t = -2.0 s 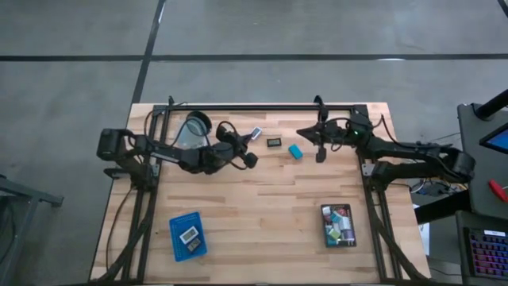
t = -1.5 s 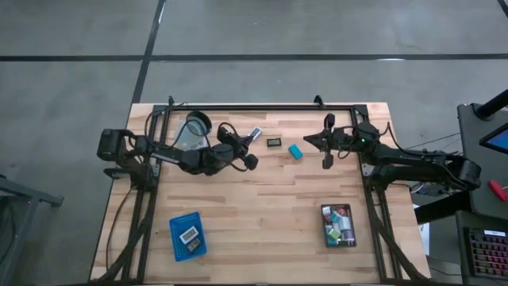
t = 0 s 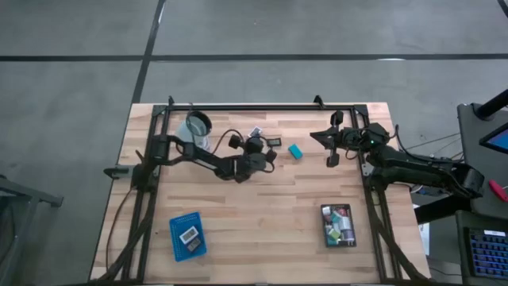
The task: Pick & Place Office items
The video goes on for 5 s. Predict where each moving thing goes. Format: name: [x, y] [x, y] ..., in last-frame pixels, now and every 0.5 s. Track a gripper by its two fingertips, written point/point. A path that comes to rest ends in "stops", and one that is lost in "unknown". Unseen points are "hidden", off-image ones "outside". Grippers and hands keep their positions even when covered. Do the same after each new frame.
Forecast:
robot's left gripper: [258, 133]/[258, 133] [264, 139]/[265, 139] [262, 147]/[262, 147] [254, 153]/[254, 153] [249, 151]/[254, 159] [250, 141]/[259, 150] [250, 136]/[258, 145] [248, 132]/[256, 140] [247, 131]/[256, 139] [247, 133]/[255, 141] [249, 135]/[254, 139]

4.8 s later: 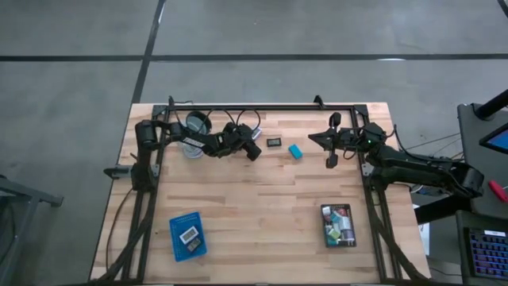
white digital hygrometer: [256, 134] [256, 134] [256, 135] [255, 145] hidden hidden hidden hidden hidden hidden hidden
robot's left gripper: [248, 134]/[254, 140] [249, 135]/[254, 140] [249, 136]/[254, 141] [248, 146]/[253, 152] [236, 166]/[241, 173] [224, 188]/[228, 195] [224, 192]/[228, 199] [224, 191]/[229, 199] [223, 191]/[228, 199] [227, 187]/[231, 196] [229, 187]/[233, 195]

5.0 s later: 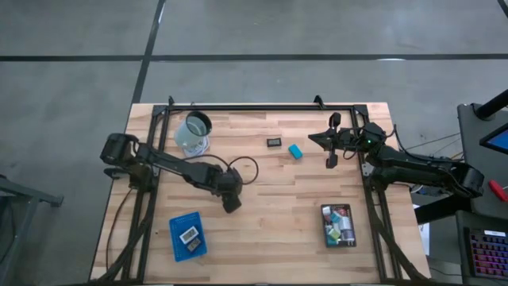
white digital hygrometer: hidden hidden hidden hidden hidden hidden [207, 220] [193, 227] stops
robot's left gripper: [229, 187]/[233, 195] [229, 188]/[234, 196] [229, 188]/[233, 196] [230, 189]/[233, 195] [229, 189]/[233, 196] [224, 202]/[227, 209] [203, 217]/[208, 225] [187, 222]/[193, 229] [185, 224]/[192, 230] [187, 227]/[194, 233] [188, 228]/[196, 236]

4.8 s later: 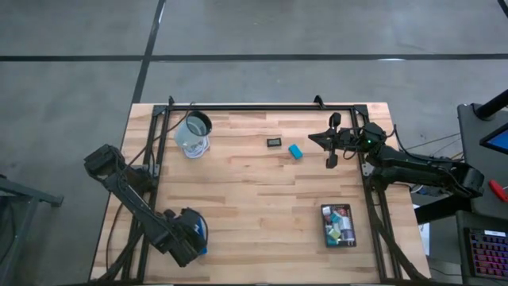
robot's left gripper: [188, 228]/[194, 234] [187, 228]/[197, 237] [187, 228]/[197, 238] [190, 218]/[200, 229] [210, 172]/[221, 184] [239, 157]/[248, 170] [238, 150]/[248, 163] [234, 161]/[237, 178] [231, 156]/[235, 173] stops

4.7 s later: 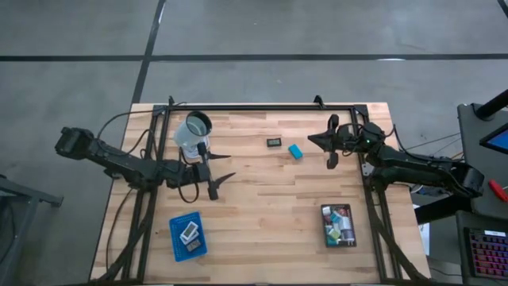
black digital hygrometer: [274, 142] [274, 142] [274, 142] [274, 142] [274, 143] [274, 147] [270, 160] [265, 180] stops
robot's right gripper: [308, 137]/[308, 137] [304, 137]/[304, 137] [283, 134]/[283, 134] [274, 137]/[274, 137] [274, 141]/[274, 141] [276, 145]/[276, 145] [271, 162]/[271, 162] [259, 188]/[259, 188] [258, 185]/[258, 185] [265, 165]/[265, 165] [297, 154]/[297, 154]

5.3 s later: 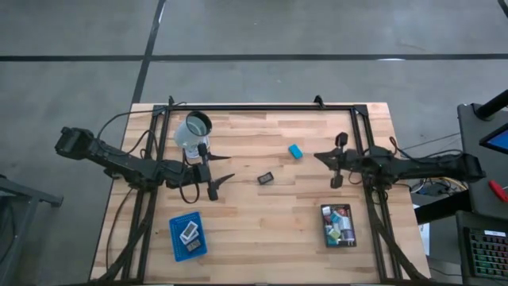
robot's left gripper: [231, 158]/[235, 174] [231, 158]/[235, 174] [231, 158]/[235, 174] [231, 158]/[235, 174] [231, 155]/[236, 171] [246, 156]/[254, 170] [258, 164]/[265, 177] [264, 171]/[271, 183] [264, 173]/[270, 185] [263, 174]/[269, 185] [264, 175]/[266, 180]

